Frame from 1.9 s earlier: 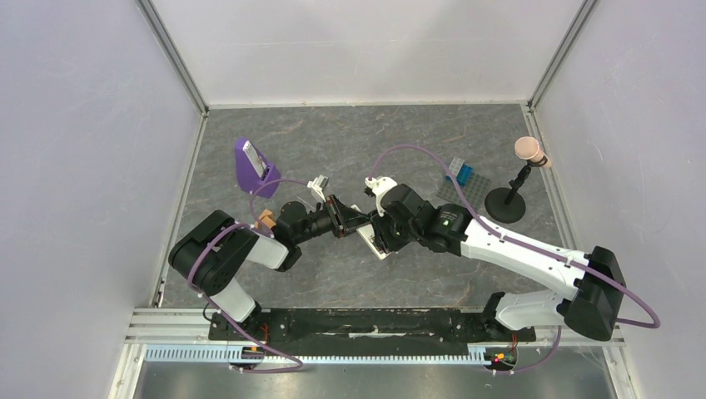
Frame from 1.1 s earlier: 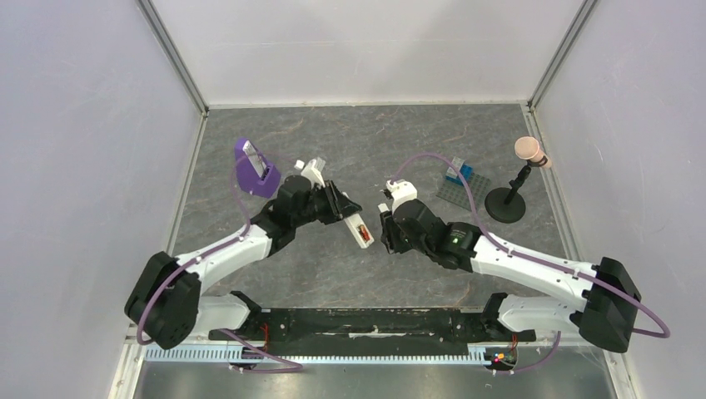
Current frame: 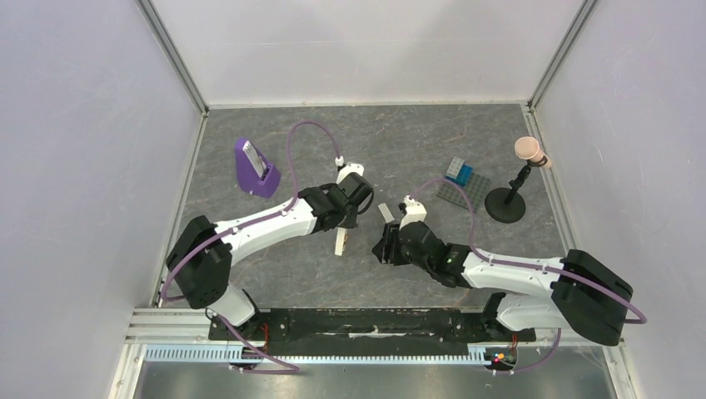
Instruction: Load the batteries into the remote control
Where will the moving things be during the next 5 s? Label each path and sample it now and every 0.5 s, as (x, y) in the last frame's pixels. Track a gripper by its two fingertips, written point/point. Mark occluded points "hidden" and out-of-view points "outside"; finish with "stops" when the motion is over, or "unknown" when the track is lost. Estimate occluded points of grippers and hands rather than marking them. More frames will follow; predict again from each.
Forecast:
white remote control: (343, 229) (346, 227) (329, 215) (313, 208) (306, 211) (300, 212) (297, 214) (297, 215) (302, 219) (330, 227) (361, 235)
red battery: (345, 242) (362, 255) hidden (363, 266) hidden hidden hidden (366, 266) (374, 265) (379, 250) (381, 244)
robot's left gripper: (344, 217)/(349, 218) (348, 215)/(353, 217) (334, 200)/(340, 201) (310, 193)/(316, 193) (301, 193)/(306, 193) (297, 197)/(303, 197) (295, 199)/(301, 199) (295, 200)/(300, 199) (295, 202)/(301, 201) (332, 214)/(337, 214) (373, 220)/(375, 219)
robot's right gripper: (374, 249)/(387, 248) (378, 250)/(391, 251) (366, 254)/(377, 254) (363, 283)/(379, 286) (356, 271)/(371, 276) (359, 266)/(369, 271) (358, 261)/(369, 270) (363, 259)/(369, 264) (367, 263)/(367, 263) (382, 244)/(382, 244) (384, 248)/(384, 248)

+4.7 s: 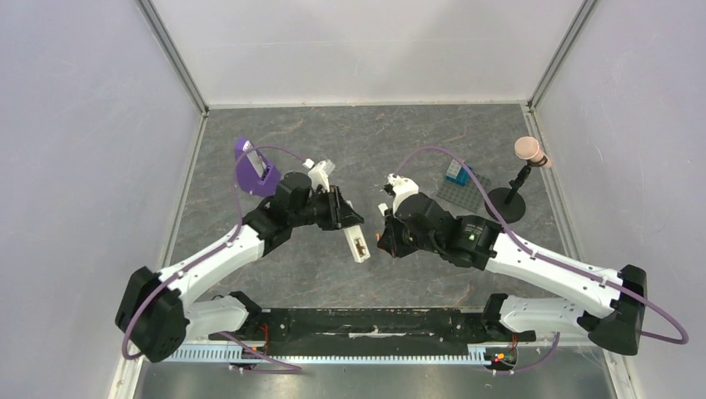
white remote control: (353, 233) (369, 238) (370, 239) (371, 240) (371, 241) (372, 241) (374, 235) (376, 219) (375, 205) stops
red battery: (379, 236) (383, 252) (383, 253) (383, 254) (382, 255) (383, 256) (385, 248) (386, 228) (387, 213) stops
robot's left gripper: (359, 219)/(362, 219) (377, 225)/(379, 224) (379, 226)/(381, 225) (379, 228)/(381, 227) (379, 229)/(381, 228) (379, 228)/(381, 227) (381, 224)/(382, 221) (382, 202)/(382, 198) (380, 191)/(379, 187) stops
robot's right gripper: (380, 242)/(381, 242) (388, 256)/(388, 256) (386, 257)/(386, 257) (384, 258)/(386, 257) (384, 259)/(387, 257) (381, 254)/(387, 251) (379, 244)/(397, 241) (385, 228)/(402, 228) (390, 216)/(401, 219) stops

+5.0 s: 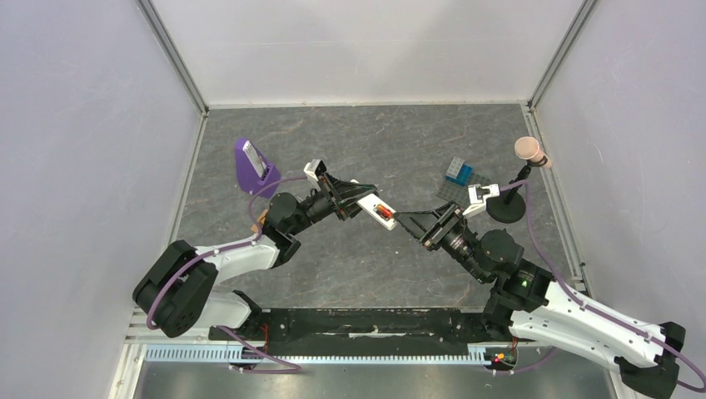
white remote control: (374, 205) (373, 207) (371, 207) (367, 208) (365, 213) (366, 214) (366, 222) (365, 232) stops
red battery: (384, 213) (384, 214) (382, 215) (378, 218) (376, 225) (376, 227) (375, 237) (372, 249) stops
robot's left gripper: (377, 191)/(376, 187) (377, 194)/(375, 190) (374, 195)/(373, 191) (371, 195)/(371, 192) (368, 200)/(369, 198) (367, 200)/(369, 198) (368, 207)/(370, 206) (374, 221)/(375, 222) stops
robot's right gripper: (393, 213)/(398, 216) (393, 214)/(397, 217) (392, 215)/(396, 217) (389, 219)/(393, 221) (386, 226)/(392, 227) (387, 227)/(399, 228) (381, 223)/(398, 222) (370, 245)/(383, 236) (368, 255)/(373, 249) (369, 253)/(372, 250) (365, 254)/(378, 242)

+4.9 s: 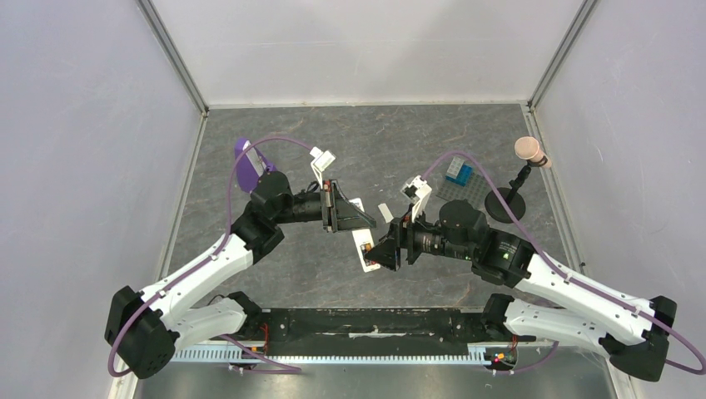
white remote control: (364, 236) (362, 235) (356, 234) (338, 229) (329, 233) (326, 230) (326, 233) (326, 237) (335, 241) (348, 244) (352, 245)
red battery: (368, 252) (367, 251) (361, 250) (346, 243) (338, 246) (336, 242) (336, 246) (335, 249) (345, 252) (357, 255) (361, 256)
white battery cover: (385, 212) (385, 212) (385, 212) (385, 212) hidden hidden hidden (387, 213) (385, 224) (382, 238) (375, 247)
robot's left gripper: (375, 221)/(376, 223) (374, 222)/(375, 223) (368, 217)/(369, 218) (339, 218)/(342, 217) (329, 219)/(332, 217) (328, 215)/(330, 213) (327, 215)/(329, 214) (327, 220)/(329, 218) (339, 238)/(342, 236) (349, 231)/(352, 230) (355, 231)/(358, 230)
robot's right gripper: (365, 254)/(378, 242) (365, 252)/(368, 250) (361, 253)/(375, 241) (374, 228)/(396, 220) (387, 222)/(402, 216) (385, 219)/(400, 213) (387, 218)/(393, 215) (389, 217)/(394, 215) (395, 228)/(400, 226) (388, 242)/(392, 239) (373, 255)/(377, 252)

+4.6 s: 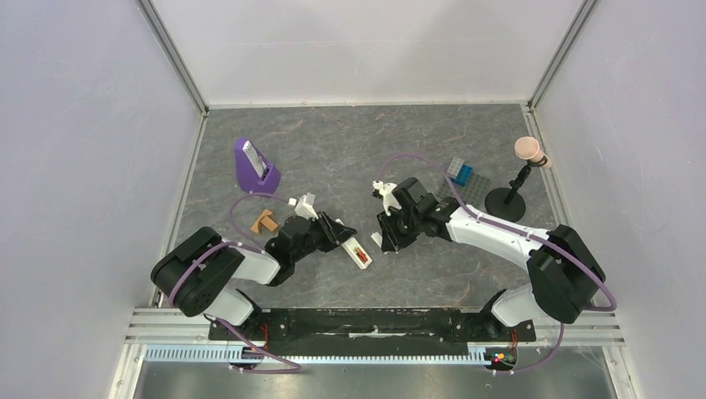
white battery cover: (381, 242) (372, 248) (364, 254) (363, 255) (363, 256) (363, 256) (362, 256) (362, 256) (362, 256) (364, 258) (367, 262)
robot's right gripper: (384, 248)/(388, 245) (371, 256)/(375, 253) (368, 259)/(372, 255) (370, 263)/(374, 260) (370, 264)/(373, 261) (369, 263)/(372, 260) stops

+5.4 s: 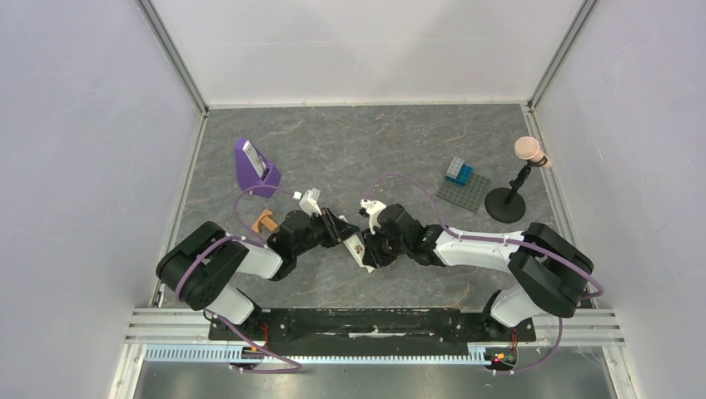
white remote control: (355, 245) (355, 244) (356, 244) (359, 246) (361, 248) (358, 249) (348, 250) (341, 254) stops
red battery: hidden hidden hidden hidden hidden (365, 261) (357, 261) (351, 260) (347, 258) stops
white battery cover: (367, 262) (366, 262) (366, 263) (370, 265) (385, 281) (399, 299) (399, 299) (398, 299) (398, 299) (398, 299) (398, 290)
robot's left gripper: (356, 230)/(359, 229) (357, 229)/(360, 228) (358, 229)/(360, 228) (360, 234)/(362, 232) (367, 229)/(369, 227) (361, 238)/(363, 237) (352, 235)/(355, 234) (336, 239)/(341, 234) (320, 250)/(328, 238) (313, 260)/(322, 247) (309, 265)/(319, 254)
robot's right gripper: (363, 261)/(366, 259) (361, 260)/(365, 258) (357, 251)/(360, 249) (359, 251)/(361, 250) (356, 237)/(360, 235) (371, 244)/(388, 237) (403, 283)/(418, 275) (404, 293)/(419, 284) (408, 295)/(413, 292) (406, 289)/(406, 289) (405, 270)/(405, 270)

